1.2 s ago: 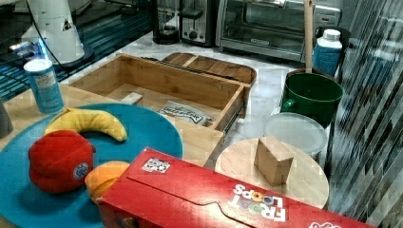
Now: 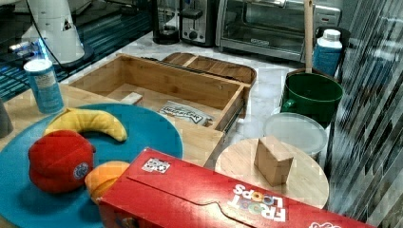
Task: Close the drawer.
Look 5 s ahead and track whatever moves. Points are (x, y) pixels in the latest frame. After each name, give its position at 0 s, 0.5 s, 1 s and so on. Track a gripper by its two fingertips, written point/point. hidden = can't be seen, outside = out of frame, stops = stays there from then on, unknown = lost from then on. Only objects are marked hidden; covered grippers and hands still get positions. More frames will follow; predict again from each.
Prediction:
wooden drawer: (160, 99) (160, 99) (160, 99) (160, 99) (160, 99) (158, 100) (151, 106) (133, 123) hidden hidden hidden
small pale wooden block: (131, 101) (131, 101) (131, 101) (131, 101) (131, 101) (129, 103) (122, 109) hidden hidden hidden hidden
silver printed packet: (185, 115) (185, 115) (185, 115) (185, 115) (185, 115) (184, 116) (177, 122) hidden hidden hidden hidden
black robot gripper: outside outside (217, 32)/(219, 30) (208, 41)/(210, 39) (194, 56)/(197, 54) (183, 70)/(185, 68) (181, 78)/(183, 76) (167, 91)/(170, 89) (158, 99)/(162, 96) (152, 105)/(155, 102) (145, 111)/(149, 108)

